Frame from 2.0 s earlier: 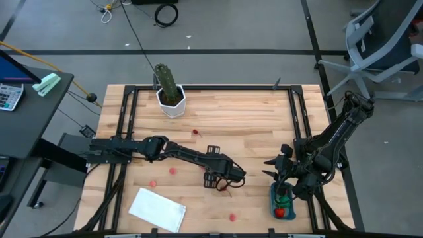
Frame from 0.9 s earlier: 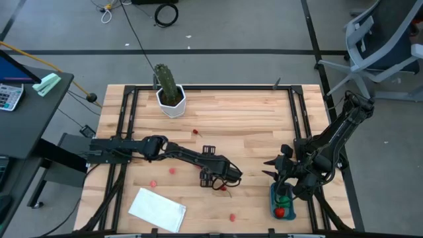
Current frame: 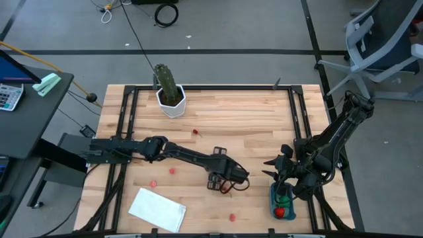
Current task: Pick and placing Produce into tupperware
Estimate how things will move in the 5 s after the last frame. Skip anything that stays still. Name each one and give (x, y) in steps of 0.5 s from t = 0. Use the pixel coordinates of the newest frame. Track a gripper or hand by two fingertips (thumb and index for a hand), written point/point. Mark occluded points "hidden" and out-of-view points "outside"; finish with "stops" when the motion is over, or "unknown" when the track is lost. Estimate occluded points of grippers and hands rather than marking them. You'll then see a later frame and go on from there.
blue tupperware container: (282, 201) (282, 201) (282, 201) (282, 201) (282, 201) (282, 201) (282, 201) (282, 201) (282, 201) (277, 201) (271, 200)
large pink oval produce: hidden hidden (271, 194) (280, 201) (277, 198) (276, 195) (276, 196) (276, 194) (276, 194) (270, 195) (264, 195)
robot's left gripper: (218, 163)/(216, 172) (249, 175)/(247, 185) (277, 189)/(274, 201) (285, 195)/(283, 207) (282, 191)/(281, 203) (281, 189)/(280, 202) (288, 184)/(287, 190) (255, 141)/(255, 142) (200, 131)/(200, 131) (196, 128)/(196, 129) (195, 128)/(195, 129)
robot's right gripper: (262, 171)/(264, 163) (262, 159)/(265, 151) (271, 134)/(275, 127) (275, 125)/(279, 120) (275, 125)/(279, 120) (274, 130)/(277, 125) (279, 145)/(280, 144) (292, 158)/(292, 158) (303, 193)/(303, 192) (299, 201)/(299, 201) (284, 198)/(284, 198)

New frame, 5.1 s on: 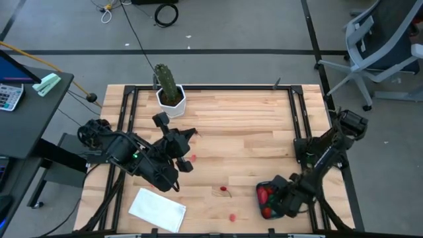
blue tupperware container: (270, 200) (266, 200) (263, 200) stops
large pink oval produce: (262, 195) (258, 196) (254, 197) stops
hand on the left: outside outside outside outside outside outside outside outside (394, 59)/(394, 64) (334, 34)/(330, 36) outside
hand on the right: outside outside outside outside outside outside outside outside (396, 128)/(397, 134) (347, 68)/(346, 75) outside
robot's left gripper: (194, 128)/(195, 128) (192, 128)/(192, 128) (192, 135)/(194, 138) (191, 133)/(195, 144) (193, 126)/(197, 136) (196, 129)/(199, 137) (194, 132)/(195, 140) (194, 128)/(195, 136) stops
robot's right gripper: (281, 196)/(281, 196) (262, 184)/(262, 184) (255, 172)/(255, 171) (246, 161)/(247, 157) (242, 160)/(242, 154) (239, 155)/(241, 143) stops

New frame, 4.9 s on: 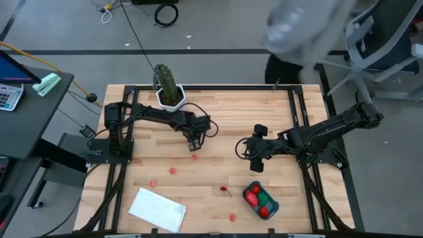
dark red cherry: hidden hidden (237, 186) (248, 189) hidden hidden hidden hidden (259, 206) hidden hidden
robot's left gripper: (195, 134)/(196, 136) (217, 154)/(217, 155) (239, 185)/(239, 186) (250, 187)/(250, 188) (256, 198)/(256, 199) (254, 193)/(253, 200) (241, 182)/(241, 190) (202, 142)/(203, 146) (180, 122)/(181, 123) (177, 111)/(177, 112) (174, 114)/(174, 115)
robot's right gripper: (242, 154)/(243, 144) (242, 154)/(243, 144) (242, 154)/(243, 144) (242, 154)/(243, 144) (242, 154)/(243, 144) (242, 154)/(243, 144) (241, 154)/(242, 144) (240, 165)/(240, 155) (240, 190)/(237, 180) (236, 212)/(232, 202) (231, 224)/(225, 213)

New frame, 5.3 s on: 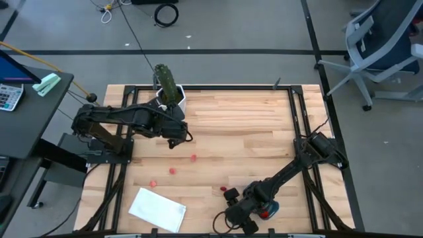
hand on the left: outside outside outside outside outside outside outside (139, 13)/(134, 18) (180, 28)/(175, 33) (257, 46)/(252, 50) outside
robot's left gripper: (174, 118)/(175, 118) (174, 118)/(175, 119) (174, 118)/(175, 119) (174, 118)/(175, 119) (174, 118)/(175, 119) (174, 118)/(175, 119) (174, 118)/(175, 119) (173, 115)/(176, 121) (174, 137)/(177, 143) (177, 151)/(181, 156) (178, 151)/(182, 156)
robot's right gripper: (234, 224)/(229, 214) (234, 224)/(229, 214) (232, 220)/(229, 215) (235, 201)/(234, 196) (257, 198)/(256, 193) (271, 209)/(271, 203) (267, 207)/(267, 197) (240, 178)/(241, 169) (229, 184)/(229, 176) (228, 191)/(227, 184) (223, 195)/(223, 187)

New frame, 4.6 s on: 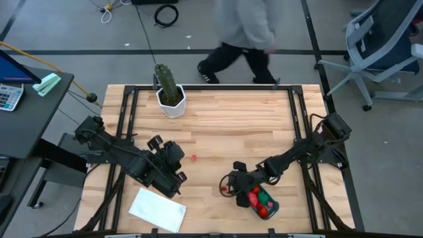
dark red cherry: (223, 188) hidden hidden hidden hidden hidden (253, 175) stops
small pink raspberry: (270, 204) (270, 204) (270, 204) (270, 204) (270, 203) (270, 200) (271, 196) stops
robot's left gripper: (178, 152)/(181, 157) (178, 151)/(181, 156) (178, 151)/(181, 156) (178, 151)/(181, 156) (178, 152)/(181, 157) (178, 152)/(182, 156) (183, 146)/(189, 156) (187, 153)/(190, 163) (191, 151)/(193, 161) (192, 153)/(194, 157) (204, 162)/(204, 162)
robot's right gripper: (227, 193)/(227, 186) (223, 193)/(223, 186) (236, 173)/(236, 166) (254, 173)/(254, 166) (259, 179)/(258, 172) (258, 179)/(256, 173) (261, 177)/(260, 170) (267, 180)/(266, 172) (268, 181)/(267, 174) (267, 180)/(266, 173) (265, 174)/(265, 167)

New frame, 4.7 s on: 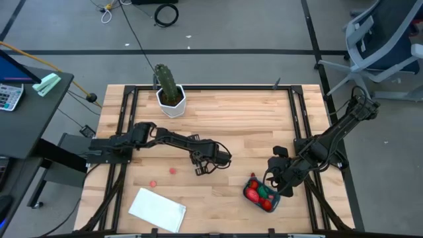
robot's left gripper: (194, 155)/(194, 156) (223, 171)/(223, 171) (248, 189)/(248, 190) (249, 186)/(248, 193) (213, 152)/(214, 159) (162, 151)/(166, 155) (149, 177)/(153, 181) (145, 181)/(153, 190) (148, 182)/(155, 190) (149, 181)/(155, 189) (151, 181)/(157, 186)
robot's right gripper: (267, 180)/(266, 173) (266, 164)/(266, 157) (269, 151)/(270, 146) (268, 152)/(269, 147) (268, 152)/(269, 147) (268, 156)/(269, 150) stops

